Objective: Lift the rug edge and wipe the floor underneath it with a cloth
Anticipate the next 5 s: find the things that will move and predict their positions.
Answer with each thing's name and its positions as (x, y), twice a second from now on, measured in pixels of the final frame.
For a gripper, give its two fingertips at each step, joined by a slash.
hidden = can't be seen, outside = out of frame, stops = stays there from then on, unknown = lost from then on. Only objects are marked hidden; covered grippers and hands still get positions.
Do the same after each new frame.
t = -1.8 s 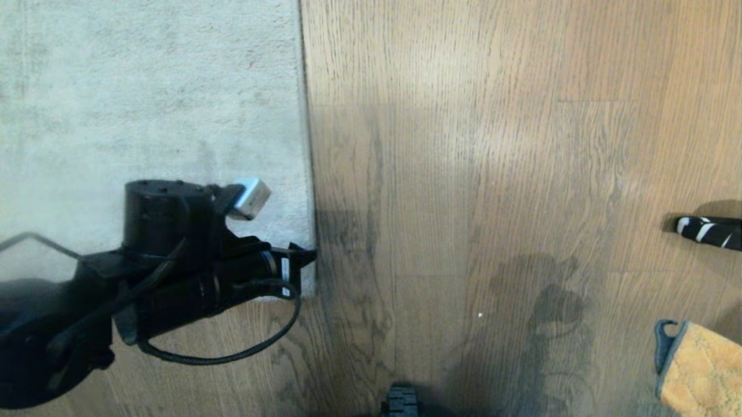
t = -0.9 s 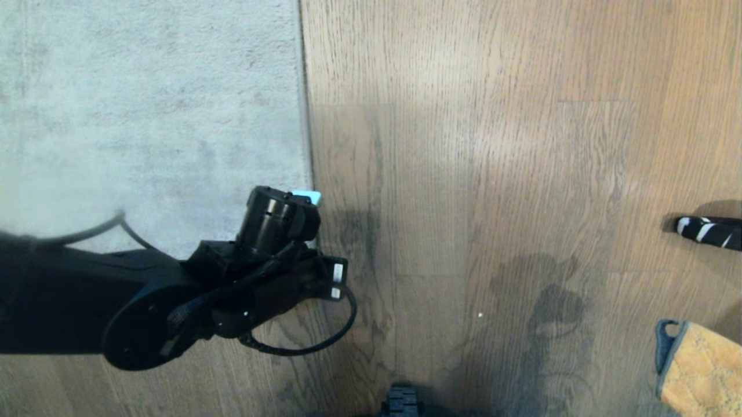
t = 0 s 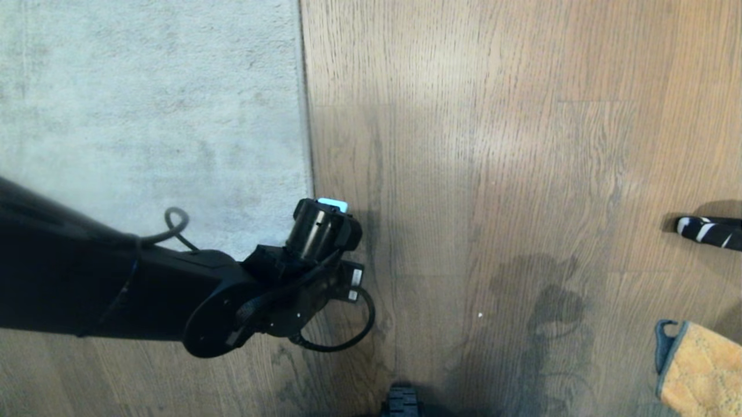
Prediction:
robot's left gripper: (321, 267)/(353, 274) (297, 272)/(346, 287) (278, 267)/(332, 285) (268, 265)/(324, 285) (262, 265)/(317, 286) (256, 259)/(309, 280) (256, 257)/(308, 278) (249, 254)/(300, 276) (258, 249)/(310, 271) (273, 242)/(324, 263) (276, 246)/(325, 267)

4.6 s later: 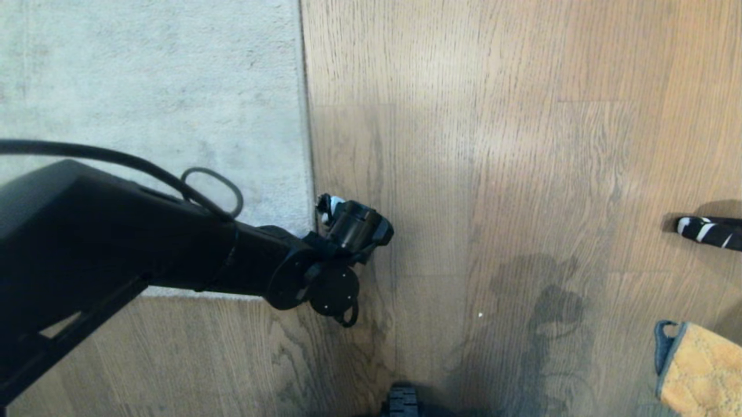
robot's left gripper: (276, 242)/(326, 264) (274, 246)/(323, 268) (261, 244)/(310, 267) (250, 241)/(298, 264) (240, 236)/(289, 258) (233, 228)/(285, 250) (216, 210)/(272, 232) (214, 194)/(273, 215) (231, 199)/(291, 218) (233, 225)/(291, 247) (244, 238)/(298, 263)

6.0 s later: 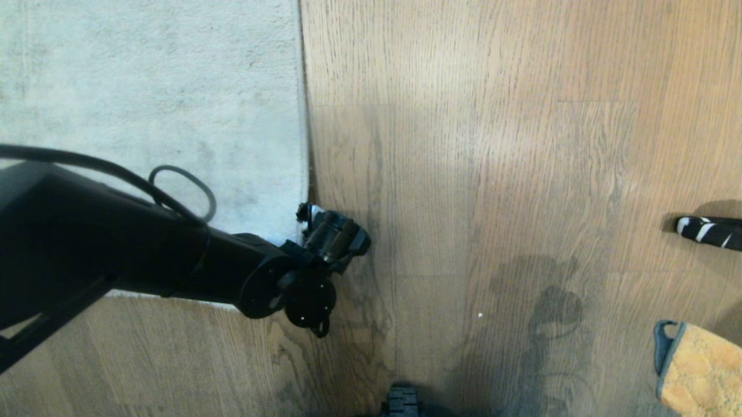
light grey rug: (153, 151) (153, 150) (152, 149) (151, 148) (145, 139) (138, 136) (135, 140) (130, 141) (122, 134) (115, 127) (112, 122)
robot's left gripper: (246, 249)/(292, 273) (267, 261)/(274, 265) (262, 259)/(267, 262) (245, 241)/(250, 242) (225, 224)/(231, 225) (208, 227)/(215, 229) (232, 247)/(238, 249) (220, 274)/(226, 276) (139, 274)/(146, 278) (86, 248)/(94, 253) (34, 213)/(43, 218)

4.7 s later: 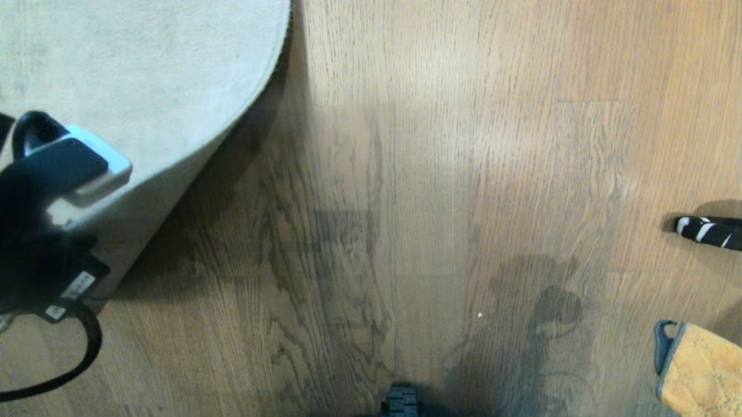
robot's left gripper: (74, 240)/(82, 245) (16, 199)/(26, 205) outside/(6, 204) outside outside/(5, 233) (7, 232)/(17, 236) (17, 240)/(28, 244) (24, 244)/(35, 248) stops

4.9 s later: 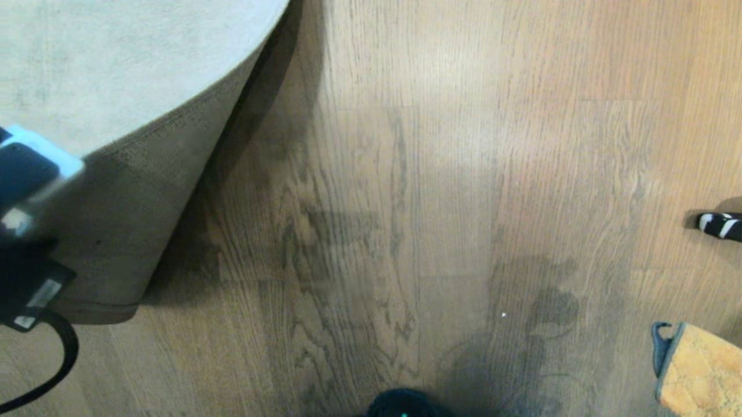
light grey rug: (112, 138) (127, 150) (139, 155) (149, 154) (163, 146) (172, 142) (177, 139) stops
orange cloth: (701, 374) (703, 373) (703, 373) (702, 372) (701, 373) (700, 374) (698, 371) (686, 356) (640, 317) (566, 287) (440, 273)
robot's left gripper: (28, 244)/(38, 249) (28, 245)/(39, 250) (28, 245)/(38, 249) (56, 238)/(66, 243) (146, 210)/(153, 214) (183, 182)/(189, 187) (176, 169)/(183, 174) (178, 171)/(184, 176) (181, 173)/(187, 178) (194, 180)/(200, 184) (199, 180)/(205, 185)
robot's right gripper: outside outside outside outside outside outside outside outside (673, 335)/(677, 331) (551, 304)/(551, 301) (426, 291)/(428, 288)

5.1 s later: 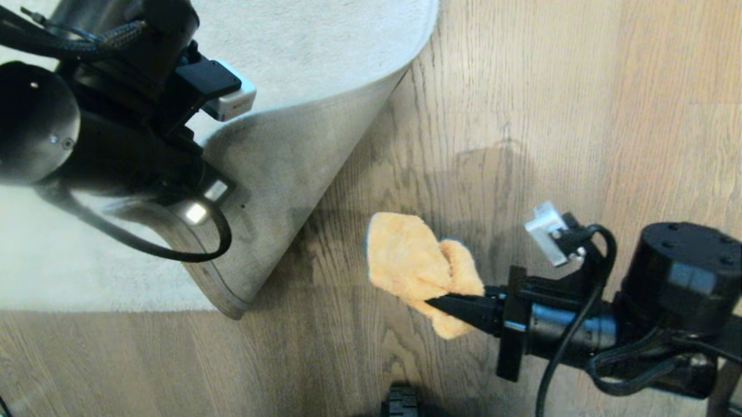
orange cloth: (423, 271) (364, 299) (325, 323) (308, 334) (320, 320) (335, 293) (357, 271) (392, 258) (424, 258) (387, 276) (306, 343)
robot's right gripper: (409, 293)/(411, 290) (352, 324)/(355, 321) (299, 350)/(304, 345) (288, 362)/(293, 358) (302, 353)/(306, 350) (323, 311)/(327, 309) (354, 279)/(357, 277) (396, 258)/(399, 257) (426, 260)/(430, 259) (379, 288)/(383, 287) (283, 374)/(288, 369)

